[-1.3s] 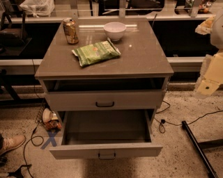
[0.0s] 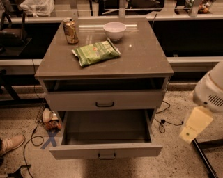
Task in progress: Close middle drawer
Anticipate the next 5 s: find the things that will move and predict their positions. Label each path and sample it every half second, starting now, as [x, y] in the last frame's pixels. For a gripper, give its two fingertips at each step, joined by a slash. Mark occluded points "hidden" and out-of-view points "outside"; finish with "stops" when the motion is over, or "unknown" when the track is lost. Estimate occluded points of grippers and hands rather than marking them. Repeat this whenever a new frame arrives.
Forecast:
gray drawer with black handle: [106, 135] [106, 135] [106, 135] [106, 135] [106, 135] [106, 135] [106, 135] [106, 135] [106, 135] [106, 134] [106, 129]
robot gripper: [183, 141]/[188, 97] [183, 143]/[187, 99] [175, 148]/[179, 109] [163, 153]/[168, 124] [151, 159]/[157, 138] [150, 160]/[154, 142] [147, 163]/[150, 149] [142, 165]/[145, 154] [140, 166]/[143, 155] [139, 161]/[140, 154] [138, 157]/[137, 150]

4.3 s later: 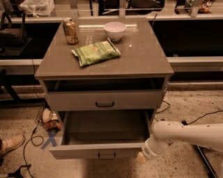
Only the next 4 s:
gray drawer with black handle: [106, 135] [106, 131] [106, 128] [106, 125] [106, 120] [106, 117] [106, 114] [106, 112] [106, 112]
robot gripper: [140, 163]/[141, 155] [139, 158]/[138, 151] [137, 153]/[136, 146] [135, 148]/[134, 141] [131, 143]/[131, 137] [129, 137]/[129, 132] [127, 132]/[127, 127] [126, 128]/[126, 123] [126, 128]/[126, 123]

